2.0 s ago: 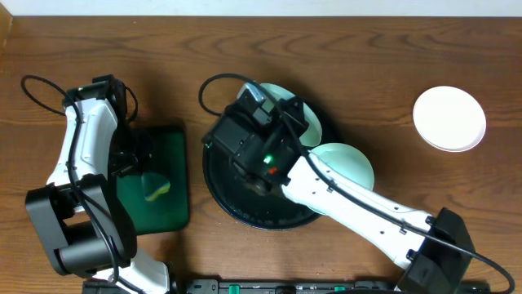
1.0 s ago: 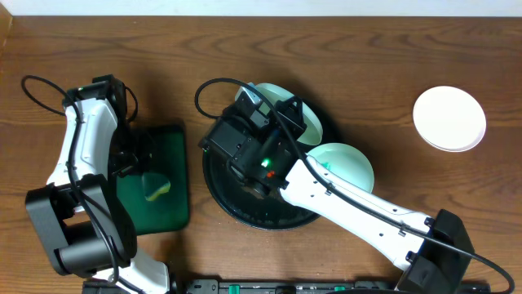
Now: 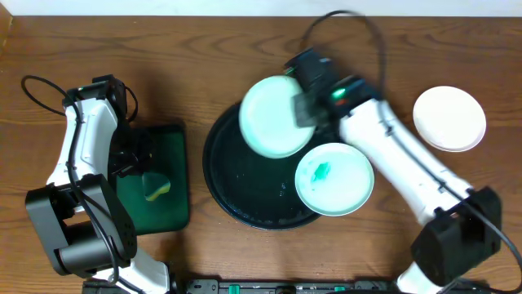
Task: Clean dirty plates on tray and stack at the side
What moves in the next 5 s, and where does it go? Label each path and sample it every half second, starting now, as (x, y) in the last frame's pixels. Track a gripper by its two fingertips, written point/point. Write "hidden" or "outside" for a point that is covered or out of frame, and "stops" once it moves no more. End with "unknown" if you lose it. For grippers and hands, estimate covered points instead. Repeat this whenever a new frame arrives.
clean mint-green plate: (277, 117) (342, 120) (406, 124) (456, 124) (450, 117) stops
mint-green plate with green smear: (334, 179) (334, 179) (334, 179) (334, 179) (334, 179) (334, 179) (333, 178) (331, 175) (328, 173) (316, 171) (290, 171)
robot's right gripper: (319, 109)/(319, 109) (440, 117)/(440, 117) (488, 156)/(488, 156) (477, 150)/(477, 150) (454, 127)/(469, 151) (468, 90)/(479, 101) (387, 139)/(398, 144) (365, 173)/(381, 180) (364, 190)/(364, 190) (343, 177)/(343, 177) (325, 167)/(325, 167)

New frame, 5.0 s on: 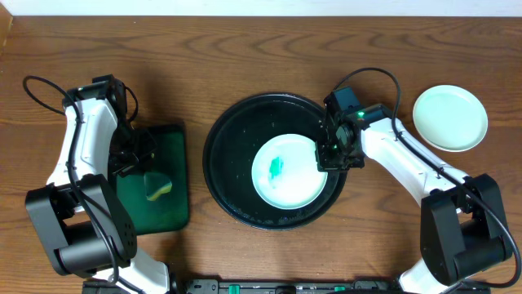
mint-green plate with green smear: (290, 171) (284, 167) (275, 168) (268, 170) (267, 174) stops
green and yellow sponge: (156, 181) (156, 180) (159, 177) (165, 183) (162, 172) (183, 155) (268, 163) (259, 174) (255, 172) (251, 170) (273, 184)
robot's left gripper: (145, 174)/(147, 173) (145, 174)/(146, 173) (148, 165)/(150, 164) (159, 179)/(161, 178) (145, 160)/(147, 159) (182, 137)/(184, 137) (268, 157)/(270, 157) (247, 169)/(249, 169) (232, 169)/(234, 169) (255, 163)/(257, 163) (287, 182)/(288, 182)
robot's right gripper: (325, 167)/(325, 167) (316, 164)/(316, 164) (306, 165)/(306, 165) (301, 172)/(301, 172) (300, 174)/(300, 174) (300, 173)/(300, 173) (299, 174)/(299, 174) (299, 175)/(299, 175) (296, 178)/(296, 178) (300, 178)/(300, 178) (302, 178)/(302, 178)

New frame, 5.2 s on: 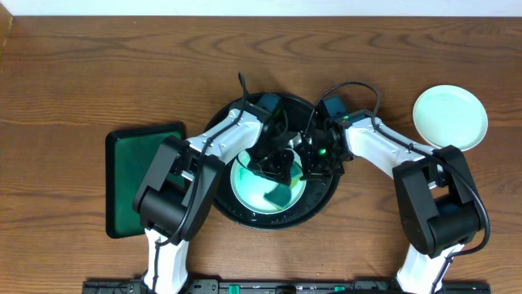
mint-green plate with green smear: (268, 178) (268, 177) (266, 166) (268, 165) (270, 163) (270, 164) (269, 168) (270, 172) (272, 176) stops
round black tray: (271, 160) (271, 160) (275, 151) (278, 150) (282, 148) (283, 147) (282, 147) (280, 148) (277, 150) (274, 151) (273, 151)
green and yellow sponge: (282, 189) (250, 181) (245, 159) (259, 158) (273, 156) (280, 147) (271, 137) (258, 142) (254, 151) (250, 161) (252, 166)
robot's left gripper: (285, 183)/(287, 183) (243, 174)/(245, 173) (243, 148)/(244, 148) (255, 139)/(257, 139) (281, 144)/(282, 145) (290, 143)/(292, 144) (264, 126)/(265, 127) (258, 134)/(260, 135) (253, 143)/(254, 144) (247, 150)/(248, 151) (240, 155)/(242, 155)
robot's right gripper: (303, 178)/(303, 178) (303, 178)/(303, 178) (302, 179)/(302, 179) (302, 179)/(302, 179) (304, 179)/(304, 179) (304, 179)/(304, 179) (304, 179)/(304, 179) (305, 181)/(305, 181) (307, 181)/(307, 181) (309, 169)/(309, 169) (308, 167)/(308, 167)

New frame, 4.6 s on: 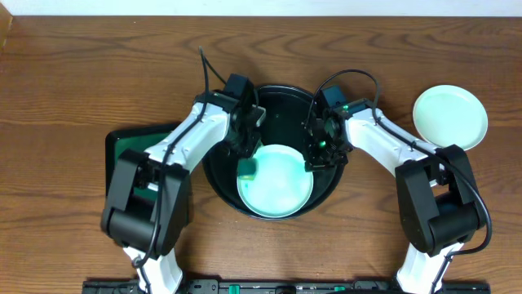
mint-green plate with green smear: (275, 181) (275, 177) (275, 176) (275, 176) (269, 175) (277, 175) (275, 176) (270, 178) (266, 180) (266, 181) (264, 177)
green and yellow sponge: (249, 163) (253, 167) (268, 168) (253, 171) (246, 169) (260, 171) (259, 171) (252, 180) (245, 188) (247, 193) (260, 186)
robot's left gripper: (243, 155)/(245, 155) (243, 156)/(245, 156) (269, 159)/(271, 160) (247, 163)/(249, 163) (241, 161)/(243, 161) (263, 163)/(265, 164) (262, 165)/(264, 165) (240, 165)/(241, 165) (233, 182)/(235, 182) (249, 188)/(251, 188) (278, 181)/(279, 181)
robot's right gripper: (308, 168)/(308, 168) (308, 167)/(308, 167) (308, 167)/(308, 167) (310, 170)/(310, 170) (306, 170)/(306, 170) (301, 170)/(316, 169) (305, 165)/(305, 165) (296, 170)/(296, 170) (297, 170)/(297, 170) (300, 172)/(300, 172) (304, 171)/(304, 171)

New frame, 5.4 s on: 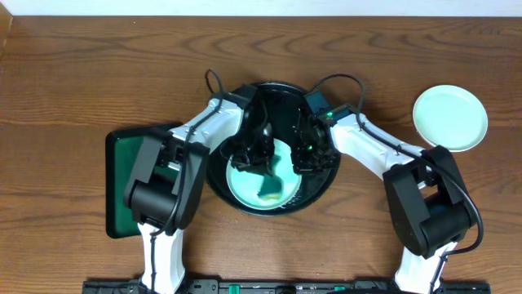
mint-green plate with green smear: (263, 173) (262, 171) (263, 172) (265, 173) (271, 160) (274, 152) (280, 146) (286, 145) stops
green and yellow sponge: (270, 181) (244, 171) (217, 169) (173, 168) (160, 174) (154, 178) stops
robot's left gripper: (264, 173)/(266, 172) (237, 167)/(239, 167) (202, 156)/(204, 156) (158, 160)/(161, 159) (142, 168)/(144, 167) (143, 170)/(145, 169) (135, 175)/(153, 165) (136, 175)/(154, 165) stops
robot's right gripper: (300, 173)/(300, 173) (299, 173)/(299, 173) (301, 171)/(301, 171) (301, 170)/(301, 170) (305, 161)/(305, 161) (307, 143)/(307, 143) (311, 124)/(311, 124) (307, 123)/(307, 123) (299, 135)/(336, 141) (296, 144)/(329, 152) (299, 142)/(321, 150)

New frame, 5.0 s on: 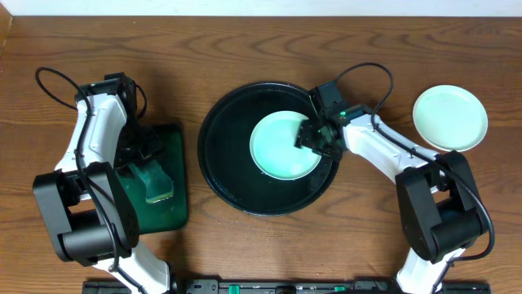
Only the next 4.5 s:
mint-green plate with green smear: (286, 145) (282, 143) (282, 144) (290, 140) (298, 132) (305, 124) (310, 118) (310, 114) (310, 109) (310, 108)
robot's right gripper: (299, 142)/(321, 150) (314, 149)/(314, 149) (316, 150)/(316, 150) (325, 133)/(325, 133) (323, 125)/(323, 125) (327, 114)/(327, 114) (319, 98)/(319, 98) (318, 92)/(318, 92) stops

